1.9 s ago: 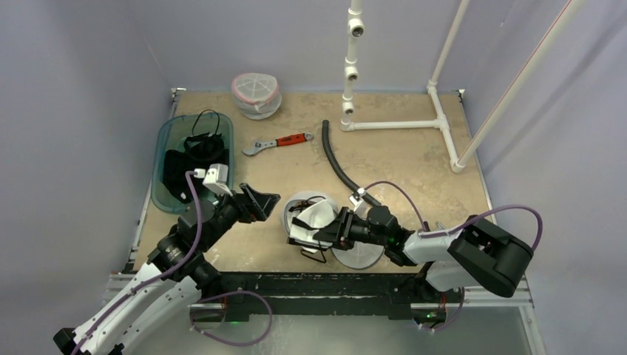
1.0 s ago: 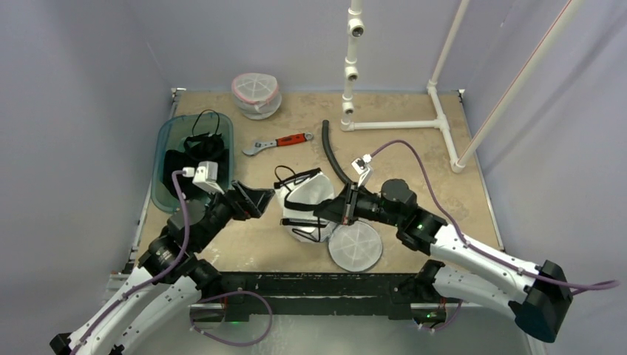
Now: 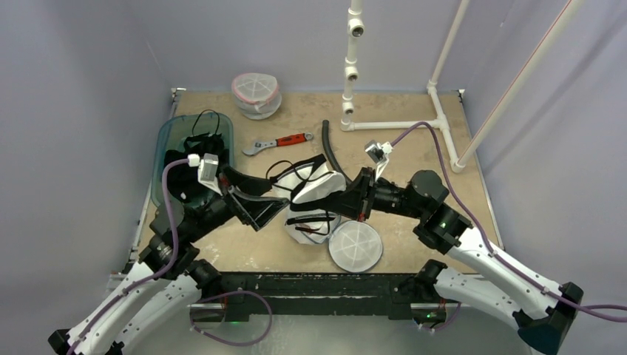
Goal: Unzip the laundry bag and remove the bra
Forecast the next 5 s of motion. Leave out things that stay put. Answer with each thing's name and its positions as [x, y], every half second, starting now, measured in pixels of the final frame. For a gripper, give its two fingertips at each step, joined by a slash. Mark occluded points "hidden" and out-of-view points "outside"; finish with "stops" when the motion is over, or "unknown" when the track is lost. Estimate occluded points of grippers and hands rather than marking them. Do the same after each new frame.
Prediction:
white bra with black straps: [309, 186] [307, 186] [303, 186] [302, 185] [302, 185] [299, 185] [274, 140] [190, 124] [196, 135] [200, 141] [200, 142]
robot's left gripper: [278, 180]/[289, 198] [286, 184]/[289, 208] [291, 185]/[298, 197] [286, 186]/[298, 199] [294, 185]/[300, 193] [294, 184]/[295, 185] [262, 142]/[264, 142] [176, 132]/[177, 130] [189, 145]/[190, 144] [198, 154]/[199, 153] [178, 159]/[187, 142]
robot's right gripper: [321, 203]/[321, 203] [317, 202]/[317, 202] [312, 201]/[312, 201] [314, 200]/[314, 200] [314, 200]/[314, 200] [312, 207]/[319, 196] [345, 196]/[359, 182] [335, 214]/[351, 205] [338, 211]/[353, 200] stops

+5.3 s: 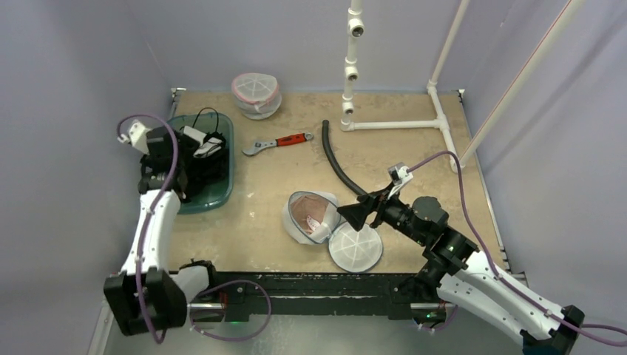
robot's left gripper: [179, 158]/[192, 140] [281, 174]/[303, 174] [280, 197]/[301, 200] [274, 217]/[285, 218] [281, 218]/[287, 219] [284, 220]/[290, 221] [292, 217]/[298, 217] [296, 219]/[301, 219] [299, 219]/[304, 219] stops
robot's right gripper: [338, 207]/[356, 197] [341, 204]/[359, 199] [333, 218]/[348, 215] [336, 215]/[345, 213] [308, 225]/[317, 218] [308, 221]/[326, 215] [301, 207]/[315, 202] [307, 209]/[327, 204] [311, 206]/[331, 202] [307, 208]/[327, 202] [306, 203]/[328, 196]

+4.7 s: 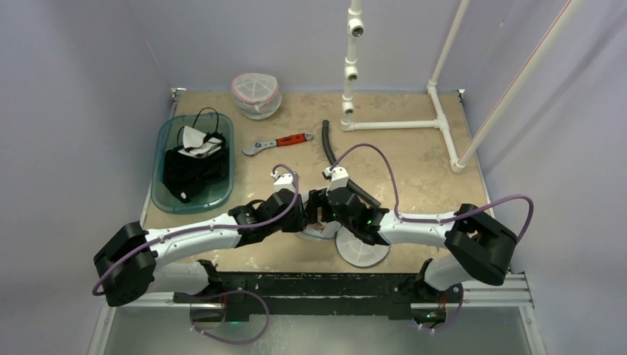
white mesh laundry bag with grey trim: [340, 228] [341, 226] [342, 227] [340, 227] [339, 223] [328, 218] stops
robot's left gripper: [304, 220]/[308, 220] [304, 220]/[308, 220] [302, 223]/[306, 223] [300, 225]/[304, 225] [296, 223]/[301, 223] [298, 206]/[300, 206] [298, 208]/[299, 208] [292, 217]/[293, 217] [293, 219]/[294, 219] [276, 213]/[296, 213] [262, 188]/[289, 192]
robot's right gripper: [306, 207]/[326, 200] [306, 204]/[328, 197] [311, 209]/[321, 206] [316, 207]/[316, 207] [325, 211]/[325, 211] [320, 225]/[320, 225] [326, 218]/[326, 218] [333, 201]/[333, 201] stops

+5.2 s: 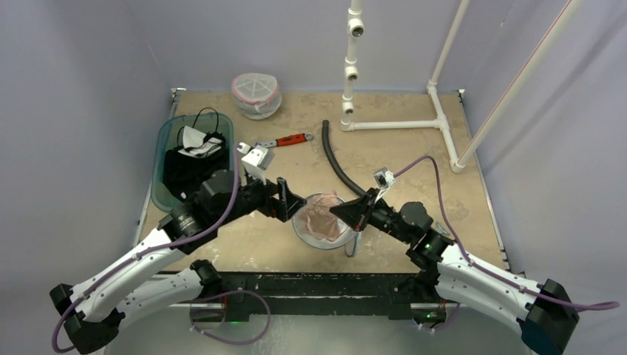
pink lace bra: [322, 217] [320, 224] [320, 222] [319, 218] [318, 214] [317, 211] [319, 206] [316, 188] [299, 169] [274, 153] [243, 138]
robot's left gripper: [284, 188]/[306, 200] [312, 202]/[326, 216] [324, 217]/[325, 218] [316, 206]/[317, 206] [315, 203]/[316, 204] [312, 201]/[313, 201] [310, 191]/[311, 192] [311, 177]/[312, 178] [292, 156]/[293, 157] [269, 135]/[271, 135] [235, 107]/[236, 107]
robot's right gripper: [331, 207]/[331, 207] [328, 213]/[328, 213] [328, 213]/[328, 213] [340, 204]/[355, 193] [342, 214]/[351, 212] [347, 211]/[347, 211] [347, 213]/[347, 213] stops

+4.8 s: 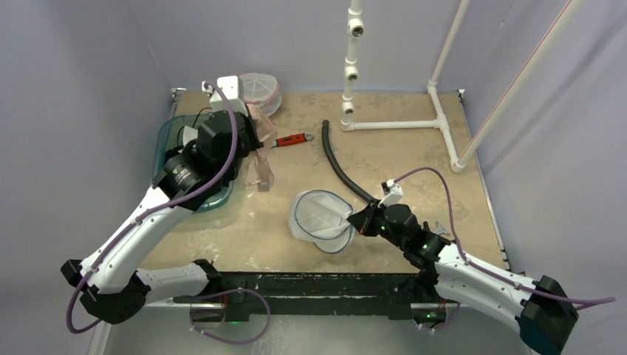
pink lace bra: [257, 143] [231, 148] [213, 166] [203, 178] [204, 180] [203, 180] [202, 181] [198, 180] [192, 177] stops
robot's left gripper: [252, 121]/[254, 121] [206, 102]/[207, 102] [199, 124]/[200, 124] [187, 165]/[188, 165] [185, 163]/[186, 162] [188, 171]/[199, 164] [187, 153]/[190, 151] [200, 189]/[203, 188] [257, 179]/[274, 174] [283, 208]/[294, 206] [289, 203]/[290, 203]

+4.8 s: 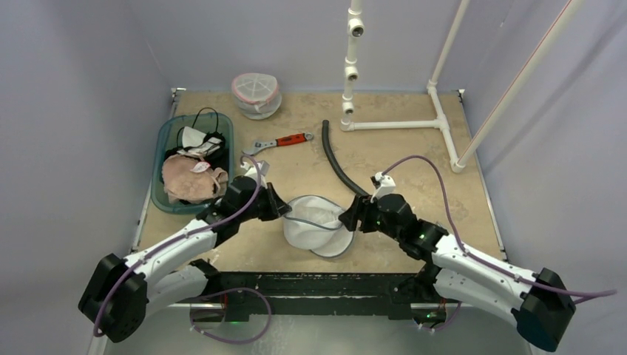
white mesh laundry bag with grey trim: [317, 226] [305, 223] [302, 181] [315, 209] [317, 210] [318, 210] [317, 207] [326, 189] [311, 196] [298, 204] [299, 207]
robot's left gripper: [290, 208]/[291, 208] [287, 201]/[288, 201] [286, 177]/[287, 177] [272, 228]/[273, 228] [272, 214]/[273, 214] [272, 215]/[272, 214] [272, 212]/[273, 212] [275, 208]/[275, 207] [279, 184]/[280, 183] [279, 187]/[281, 187] [268, 188]/[285, 185]
robot's right gripper: [340, 216]/[355, 215] [328, 223]/[343, 222] [326, 175]/[326, 175] [338, 221]/[353, 218] [349, 208]/[365, 213] [345, 207]/[357, 220] [351, 204]/[354, 207] [363, 175]/[363, 175] [341, 179]/[341, 179] [315, 202]/[315, 202] [323, 204]/[323, 204]

